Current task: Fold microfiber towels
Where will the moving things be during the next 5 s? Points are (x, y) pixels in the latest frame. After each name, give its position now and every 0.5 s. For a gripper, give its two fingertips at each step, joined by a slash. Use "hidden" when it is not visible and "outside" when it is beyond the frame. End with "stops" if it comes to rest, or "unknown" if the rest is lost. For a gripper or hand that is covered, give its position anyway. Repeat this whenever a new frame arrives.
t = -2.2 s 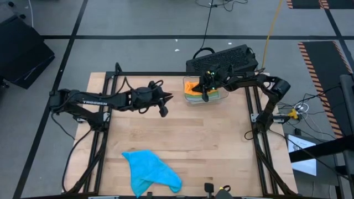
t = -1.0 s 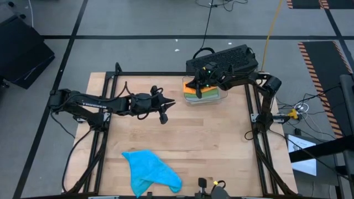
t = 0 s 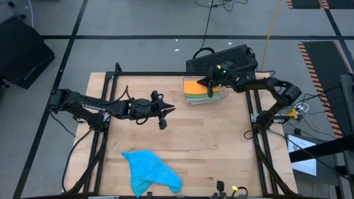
blue microfiber towel: (150, 172) (150, 172) (150, 172) (150, 172) (150, 172) (153, 169) (163, 162) (168, 148) (171, 132) (173, 128) (174, 124)
robot's left gripper: (175, 106)/(176, 108) (164, 128)/(165, 132) (149, 154)/(150, 162) (147, 184)/(147, 188) (137, 189)/(139, 198) (143, 189)/(143, 192) (156, 167)/(156, 168) (165, 138)/(165, 138) (172, 119)/(172, 120) (174, 111)/(175, 112) (176, 111)/(176, 111)
robot's right gripper: (197, 82)/(197, 82) (201, 101)/(201, 101) (203, 134)/(203, 134) (200, 146)/(200, 146) (199, 146)/(199, 146) (202, 146)/(202, 146) (208, 135)/(208, 134) (205, 145)/(204, 138) (200, 140)/(201, 133) (190, 143)/(191, 135) (175, 132)/(179, 125)

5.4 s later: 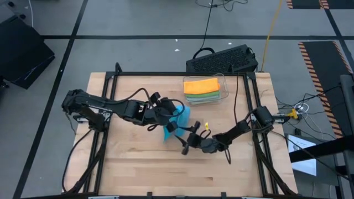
blue microfiber towel: (175, 121) (177, 121) (178, 121) (180, 119) (181, 126) (182, 132) stops
robot's left gripper: (176, 108)/(176, 108) (179, 109)/(179, 110) (179, 108)/(179, 108) (179, 112)/(179, 113) (174, 117)/(174, 117) (172, 124)/(174, 130) (173, 130)/(175, 139) (172, 134)/(175, 143) (170, 129)/(173, 136) (171, 132)/(171, 133) (171, 132)/(172, 134)
robot's right gripper: (175, 135)/(179, 127) (179, 125)/(180, 124) (176, 132)/(180, 125) (179, 121)/(182, 117) (181, 129)/(182, 129) (197, 136)/(197, 136) (201, 131)/(201, 131) (200, 129)/(200, 129) (200, 129)/(200, 129) (200, 129)/(200, 129) (202, 134)/(202, 134)

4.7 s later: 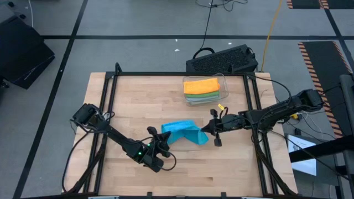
robot's left gripper: (171, 132)/(171, 132) (166, 129)/(167, 133) (167, 135)/(167, 140) (173, 139)/(175, 146) (172, 132)/(173, 135) (173, 133)/(173, 133) (175, 132)/(175, 133) (177, 129)/(177, 129) (177, 129)/(177, 130) (176, 129)/(177, 129) (173, 114)/(173, 115)
robot's right gripper: (200, 130)/(200, 130) (202, 136)/(202, 136) (202, 135)/(202, 135) (202, 133)/(202, 133) (202, 133)/(202, 133) (202, 133)/(202, 133) (207, 143)/(206, 138) (210, 152)/(209, 144) (204, 154)/(205, 145) (208, 146)/(208, 144) (211, 122)/(211, 122)

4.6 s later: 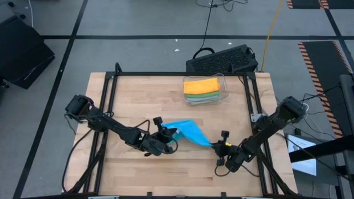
blue microfiber towel: (187, 132) (187, 125) (194, 128) (191, 153) (186, 125) (185, 146) (185, 149) (184, 146) (184, 144) stops
robot's left gripper: (177, 128)/(177, 128) (169, 108)/(169, 109) (167, 137)/(167, 137) (168, 141)/(168, 141) (164, 128)/(164, 128) (171, 173)/(171, 173) (171, 167)/(171, 167) (167, 152)/(167, 152) (166, 154)/(166, 154) (162, 142)/(162, 142) (158, 135)/(159, 136)
robot's right gripper: (209, 144)/(209, 144) (214, 112)/(214, 112) (218, 126)/(218, 125) (211, 133)/(211, 133) (211, 121)/(211, 121) (217, 160)/(217, 160) (208, 149)/(208, 149) (203, 133)/(203, 133) (201, 127)/(201, 127) (198, 123)/(198, 123) (199, 117)/(201, 111)

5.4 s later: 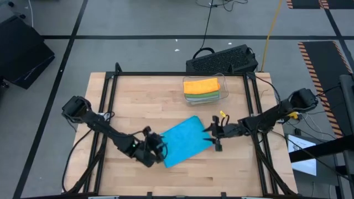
blue microfiber towel: (184, 142) (184, 142) (184, 142) (184, 142) (185, 143) (185, 144) (187, 149) stops
robot's left gripper: (164, 136)/(167, 142) (167, 159)/(167, 166) (169, 163)/(168, 170) (172, 167)/(172, 168) (177, 170)/(177, 171) (178, 169)/(177, 172) (172, 161)/(171, 172) (171, 165)/(169, 176) (164, 167)/(162, 177) (164, 164)/(163, 169) (166, 159)/(165, 168)
robot's right gripper: (202, 138)/(201, 131) (205, 146)/(204, 140) (204, 146)/(204, 140) (192, 157)/(192, 151) (177, 172)/(176, 165) (176, 169)/(176, 168) (178, 170)/(178, 170) (181, 173)/(181, 172) (183, 175)/(183, 175) (183, 175)/(183, 175) (184, 172)/(184, 172)

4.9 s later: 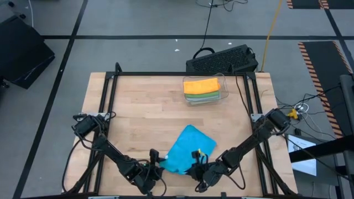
blue microfiber towel: (188, 150) (188, 150) (188, 151) (190, 154) (191, 157) (192, 157) stops
robot's left gripper: (166, 159)/(165, 167) (167, 160)/(166, 168) (166, 161)/(166, 164) (170, 168)/(170, 168) (177, 173)/(177, 173) (180, 174)/(180, 174) (175, 160)/(175, 161) (175, 153)/(175, 154) (176, 146)/(178, 151) (184, 150)/(186, 155) (180, 151)/(182, 156)
robot's right gripper: (184, 173)/(184, 173) (183, 169)/(183, 169) (183, 167)/(183, 167) (188, 171)/(188, 171) (205, 168)/(205, 168) (209, 165)/(209, 165) (203, 151)/(203, 150) (201, 144)/(201, 143) (201, 143)/(202, 137) (198, 151)/(198, 147) (194, 149)/(194, 149)

